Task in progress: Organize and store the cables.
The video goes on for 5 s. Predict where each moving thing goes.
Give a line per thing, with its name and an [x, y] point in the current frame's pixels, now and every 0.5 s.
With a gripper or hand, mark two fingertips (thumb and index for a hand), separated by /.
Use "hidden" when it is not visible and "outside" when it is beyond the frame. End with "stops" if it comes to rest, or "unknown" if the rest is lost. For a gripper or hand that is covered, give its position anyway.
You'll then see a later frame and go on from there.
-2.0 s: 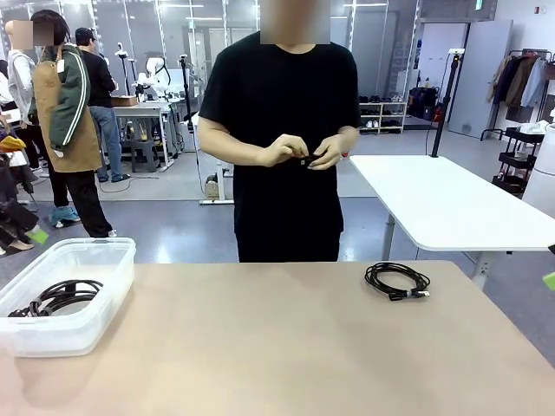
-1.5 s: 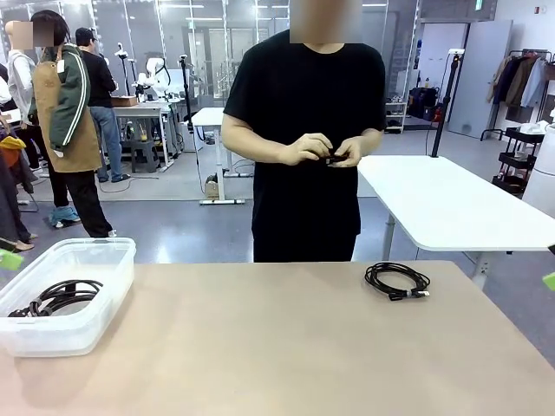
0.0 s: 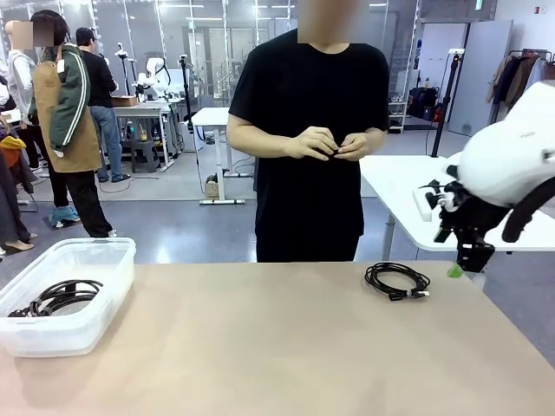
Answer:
thin coiled black USB cable: [397, 281] [397, 281] [397, 281] [397, 281] [397, 281] [396, 279] [391, 268] [382, 257] [326, 280] [269, 321] [267, 325]
thick coiled black cable: [336, 171] [326, 166] [321, 166] [321, 166] [320, 166] [327, 168] [336, 185] [344, 198] hidden hidden hidden
hand on the left: [329, 151]/[336, 146] [320, 145]/[330, 143] [316, 145]/[325, 142] [317, 147]/[325, 143] [323, 151]/[324, 144] [330, 152]/[331, 145] [333, 170]/[334, 171] [338, 181]/[339, 191] [343, 179]/[343, 190] [343, 179]/[347, 192] [339, 195]/[339, 207]
hand on the right: [343, 145]/[337, 152] [333, 137]/[330, 145] [327, 136]/[324, 145] [325, 136]/[324, 146] [323, 132]/[324, 145] [333, 136]/[334, 145] [343, 164]/[345, 172] [356, 184]/[357, 192] outside outside outside
robot's right gripper: [439, 243]/[452, 275] [425, 264]/[434, 292] [422, 262]/[431, 290] [415, 276]/[422, 303] [410, 280]/[416, 302] [408, 286]/[413, 300] [408, 291]/[409, 295] [387, 272]/[387, 276] [324, 299]/[324, 304] [269, 341]/[269, 346] [266, 327]/[264, 354]

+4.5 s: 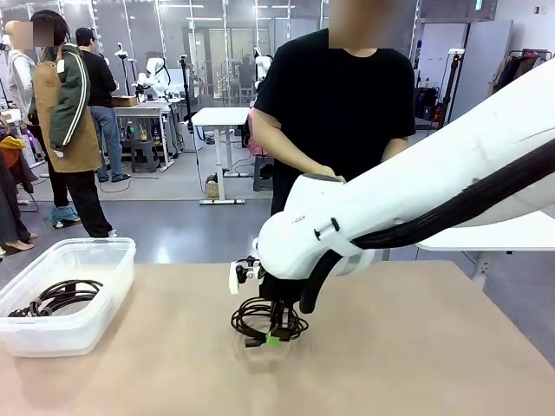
thin coiled black USB cable: [269, 321] [267, 325] [266, 329] stops
thick coiled black cable: hidden hidden hidden hidden [372, 261] [381, 283] [394, 320] [396, 332] [398, 339] stops
hand on the left: [343, 179]/[347, 192] [339, 195]/[339, 207] [335, 210]/[332, 222] [313, 230]/[307, 240] [264, 258]/[257, 263] [252, 245]/[246, 254] [248, 243]/[243, 250] [247, 249]/[241, 257] [250, 256]/[244, 265] [257, 261]/[250, 270] outside
hand on the right: outside outside outside outside [377, 253]/[388, 259] [384, 275]/[398, 274] [398, 302]/[414, 302] [365, 274]/[367, 275] [351, 249]/[348, 253] [353, 243]/[354, 250] [340, 251]/[342, 257]
robot's left gripper: outside outside [18, 289]/[30, 263] [94, 303]/[103, 274] [168, 327]/[174, 292] [223, 367]/[227, 326] [252, 368]/[250, 328] [253, 366]/[251, 327] [264, 373]/[260, 334] [264, 372]/[259, 335] [270, 371]/[266, 341]
robot's right gripper: [269, 341]/[269, 346] [266, 327]/[264, 354] [288, 317]/[286, 347] [354, 304]/[344, 336] [428, 262]/[407, 282] [504, 263]/[477, 276] outside/[531, 288] [548, 269]/[520, 284] stops

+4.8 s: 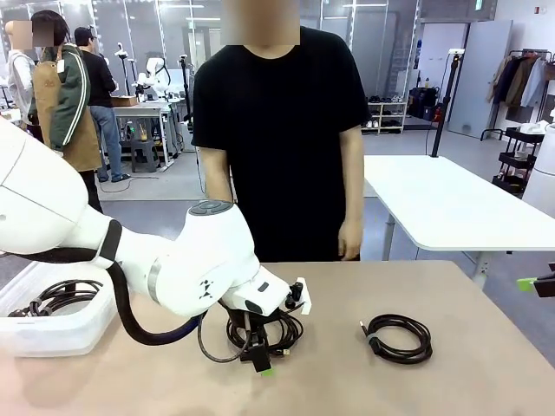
thin coiled black USB cable: [265, 331] [265, 330] [266, 328] [266, 327] [257, 301] [247, 276] [209, 269] [133, 268] [90, 272] [78, 285] [75, 290]
hand on the left: outside outside outside outside outside [180, 247]/[177, 255] [200, 250]/[196, 257] [217, 254]/[214, 260] [212, 255]/[208, 261] [200, 254]/[197, 261] [200, 256]/[198, 263]
hand on the right: [341, 254]/[343, 260] [339, 247]/[341, 253] [337, 239]/[338, 246] [335, 232]/[335, 239] [305, 240]/[308, 247] [276, 247]/[280, 256] [290, 251]/[293, 258] [305, 255]/[309, 262] [305, 257]/[309, 262] [292, 257]/[297, 262] [294, 258]/[299, 263]
robot's left gripper: [268, 372]/[264, 337] [266, 364]/[264, 351] [265, 359]/[265, 356] [270, 344]/[269, 340] [248, 284]/[249, 280] [235, 295]/[236, 291] [208, 294]/[211, 290] [109, 290]/[114, 285] [64, 298]/[67, 294] [65, 305]/[67, 301] [60, 310]/[71, 287]

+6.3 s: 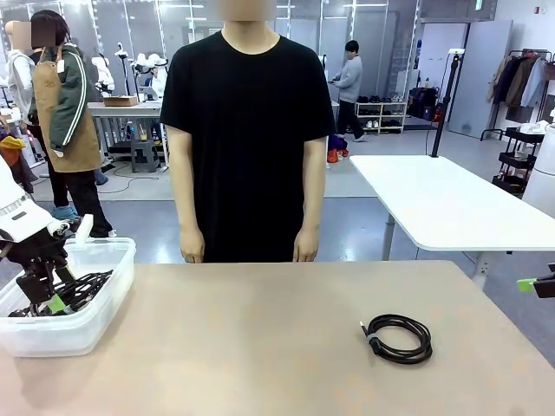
robot's left gripper: [58, 309]/[70, 282] [58, 309]/[70, 282] [60, 300]/[70, 274] [61, 242]/[63, 219] [87, 284]/[84, 259] [95, 278]/[88, 255] stops
robot's right gripper: [549, 271]/[521, 285] [549, 271]/[521, 285] [549, 271]/[521, 285] [549, 271]/[521, 285] [549, 271]/[521, 285] [549, 271]/[521, 285] [520, 254]/[490, 267] [442, 273]/[405, 285] [408, 289]/[368, 297] [378, 318]/[340, 322] [379, 327]/[340, 329]

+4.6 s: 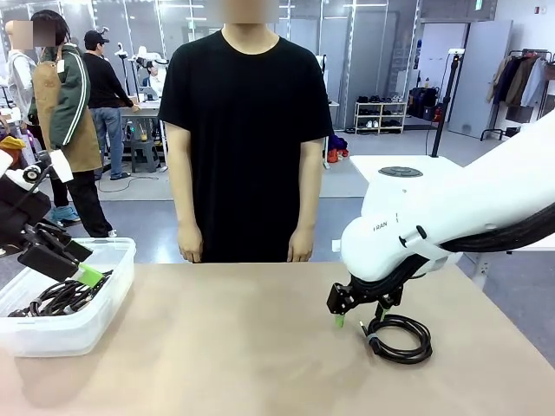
thick coiled black cable: [398, 339] [398, 339] [398, 339] [394, 341] [386, 337] [358, 320] [296, 321] [284, 338] [278, 345] stops
robot's left gripper: [95, 280]/[89, 256] [95, 280]/[89, 256] [95, 280]/[89, 256] [95, 280]/[89, 256] [95, 281]/[89, 256] [95, 280]/[89, 256] [95, 280]/[89, 256] [95, 280]/[89, 256] [95, 281]/[89, 256] [124, 289]/[115, 266] [203, 297]/[176, 285]
robot's right gripper: [378, 321]/[340, 324] [379, 331]/[340, 331] [379, 342]/[343, 338] [373, 344]/[350, 342] [361, 340]/[356, 340] [328, 318]/[322, 319] [269, 326]/[264, 327] [263, 343]/[243, 350] [269, 336]/[241, 345] [318, 312]/[284, 325] [395, 304]/[368, 321]

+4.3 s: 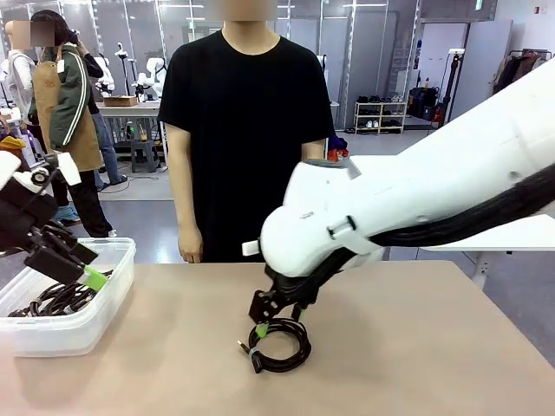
thick coiled black cable: [278, 345] [278, 345] [278, 345] [278, 345] [278, 345] [278, 345] [278, 345] [277, 346] [274, 347] [261, 306] [219, 255]
robot's left gripper: [101, 284]/[95, 259] [171, 289]/[152, 272] [248, 304]/[211, 298] [264, 317]/[222, 312] [262, 327]/[222, 330] [268, 338]/[228, 343] [263, 349]/[224, 358] [246, 357]/[245, 357] [251, 353]/[241, 356] [243, 316]/[236, 318] [197, 245]/[190, 246]
robot's right gripper: [293, 322]/[260, 334] [364, 309]/[334, 324] [431, 282]/[411, 301] [466, 284]/[457, 307] [484, 282]/[482, 310] [491, 284]/[491, 313] stops

